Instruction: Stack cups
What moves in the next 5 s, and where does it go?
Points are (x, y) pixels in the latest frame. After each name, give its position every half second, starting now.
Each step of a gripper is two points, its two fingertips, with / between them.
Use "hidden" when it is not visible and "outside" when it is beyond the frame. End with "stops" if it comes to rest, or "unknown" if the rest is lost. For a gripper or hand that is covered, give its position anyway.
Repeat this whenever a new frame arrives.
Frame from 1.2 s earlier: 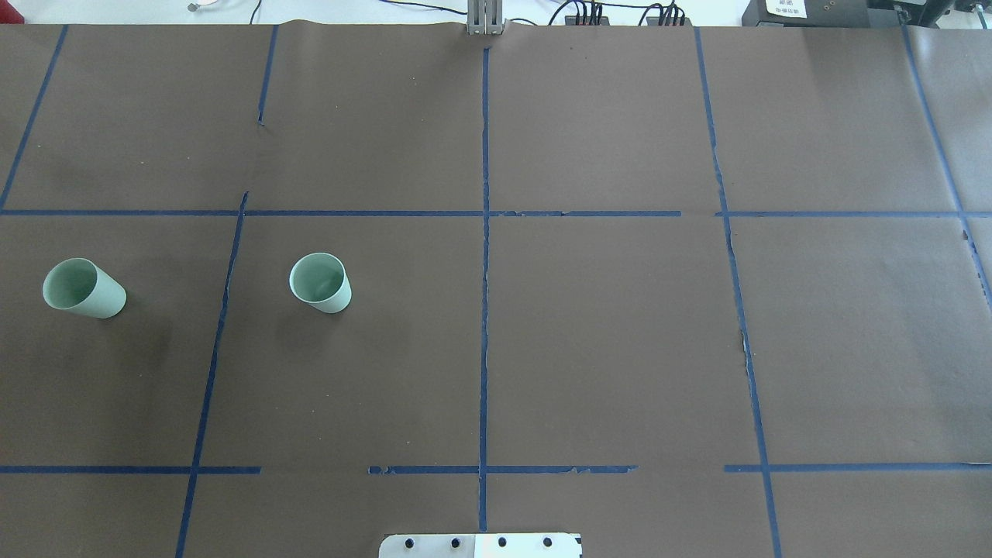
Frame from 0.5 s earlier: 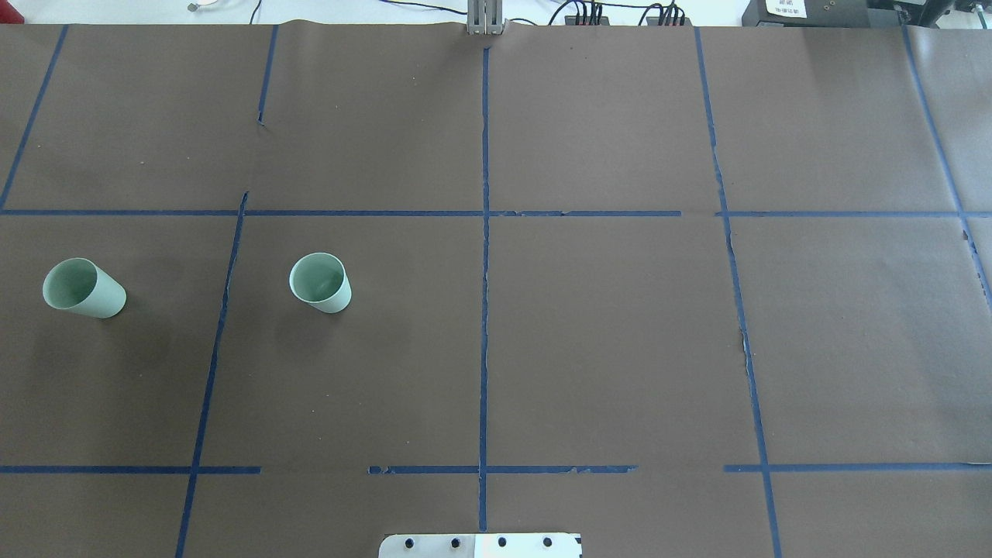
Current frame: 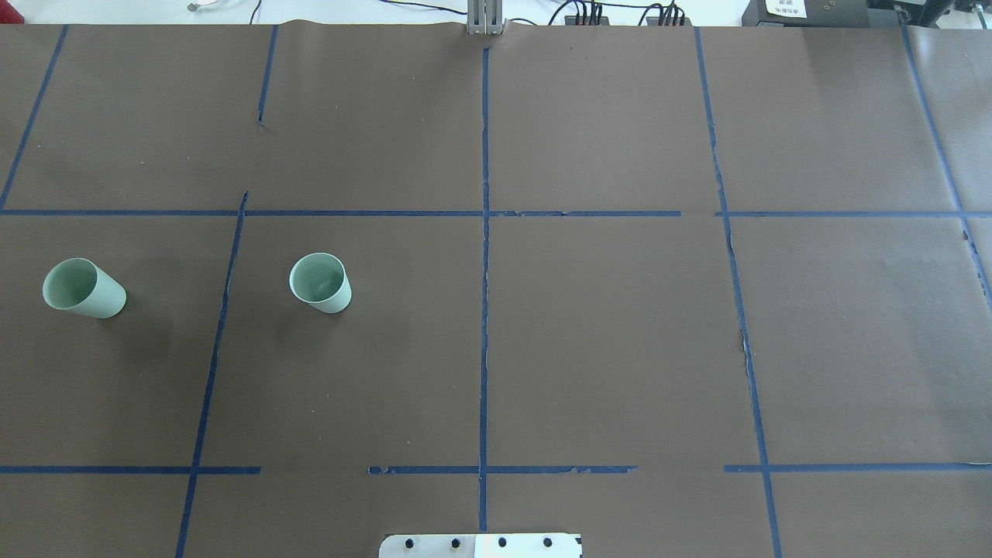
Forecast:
pale green cup: (84, 288) (84, 288) (84, 288) (86, 288) (88, 288) (89, 265) (101, 228) (228, 231) (255, 240) (282, 248) (307, 264)
black robot gripper: outside (17, 243)/(0, 251) (57, 271)/(3, 278) (66, 283)/(29, 288) (70, 291)/(60, 296) (69, 269)/(60, 274) (78, 234)/(68, 239) (207, 237)/(196, 242) (235, 246)/(225, 251) (263, 255)/(253, 259) (285, 259)/(268, 266)

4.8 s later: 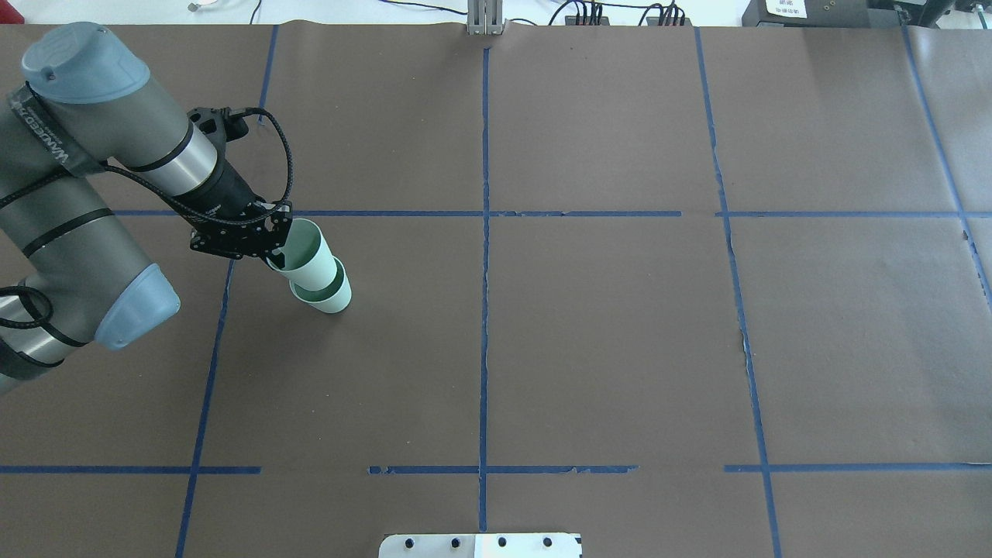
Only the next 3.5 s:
pale green cup: (301, 254) (316, 277) stops
black robot gripper: (282, 260)/(273, 265) (287, 249)/(251, 261) (231, 201)/(164, 218) (104, 150)/(34, 158) outside outside outside outside

